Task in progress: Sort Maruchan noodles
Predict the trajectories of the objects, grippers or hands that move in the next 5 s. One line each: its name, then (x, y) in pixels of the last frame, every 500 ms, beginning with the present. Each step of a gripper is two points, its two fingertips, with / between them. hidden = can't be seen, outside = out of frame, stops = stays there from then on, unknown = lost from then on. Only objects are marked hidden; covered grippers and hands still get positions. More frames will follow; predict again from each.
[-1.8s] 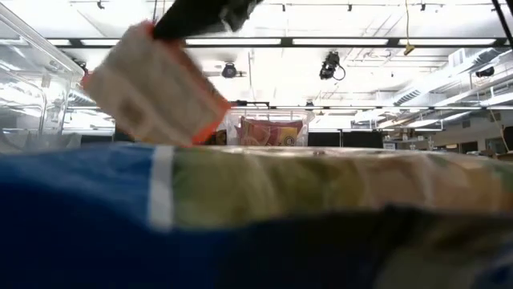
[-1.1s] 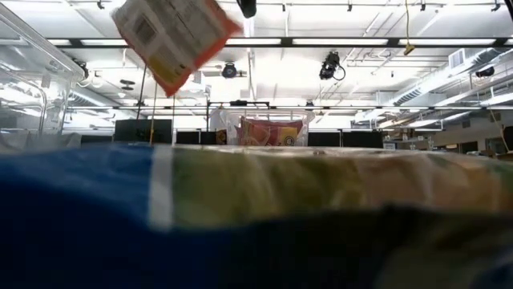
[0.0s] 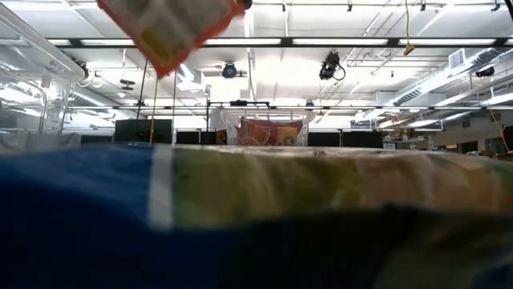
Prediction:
orange ramen packet: (170, 8) (159, 2) (56, 2) (3, 16) hidden hidden hidden hidden hidden hidden hidden
robot's left gripper: outside outside outside outside outside outside outside (119, 57)/(124, 42) (139, 131)/(144, 134) (124, 170)/(128, 176) (112, 174)/(115, 182)

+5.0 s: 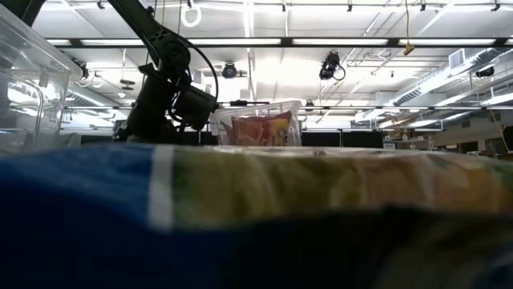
orange ramen packet: hidden hidden (119, 82) (56, 4) (16, 36) (8, 92) hidden hidden hidden hidden hidden
robot's left gripper: (112, 174)/(115, 182) (119, 165)/(120, 165) (127, 53)/(127, 53) outside outside outside outside outside outside outside outside
robot's right gripper: outside outside outside outside outside outside outside outside (322, 56)/(342, 62) (347, 104)/(371, 107) (365, 148)/(383, 164)

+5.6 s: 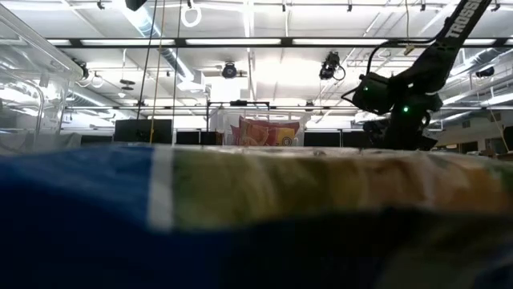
orange ramen packet: hidden hidden hidden (366, 120) (309, 37) (209, 2) (132, 1) (91, 3) (68, 3) (72, 3) hidden
robot's right gripper: (376, 167)/(387, 182) (370, 177)/(376, 187) (376, 167)/(376, 168) (362, 91)/(363, 91) outside outside outside outside outside outside outside

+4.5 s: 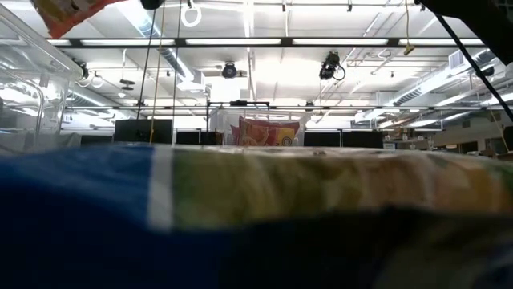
orange ramen packet: (72, 3) hidden (11, 13) (6, 81) (4, 122) (5, 144) stops
robot's right gripper: outside outside outside outside outside outside (248, 99)/(270, 135) (252, 196)/(276, 226) (253, 195)/(254, 197) outside outside

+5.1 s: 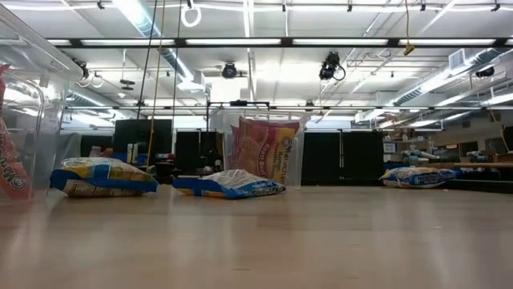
robot's right gripper: outside outside outside outside outside outside outside outside outside outside (385, 103)/(399, 108)

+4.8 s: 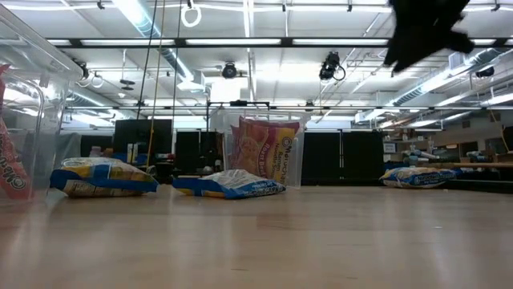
blue ramen packet: (419, 177) (419, 177) (419, 177) (417, 177) (401, 177) (374, 177) (370, 177) (367, 140) (365, 102) (362, 64) (439, 21)
robot's left gripper: outside outside outside (219, 6)/outside (220, 3)/outside (220, 3)/outside (220, 3)/outside (220, 3)/outside outside outside outside
robot's right gripper: (391, 59)/(398, 66) (412, 136)/(433, 145) (432, 150)/(451, 161) (420, 155)/(437, 164) (396, 169)/(412, 179) (405, 164)/(424, 173) (390, 169)/(403, 181) (379, 173)/(385, 178) (353, 110)/(353, 110) (355, 35)/(355, 35) outside

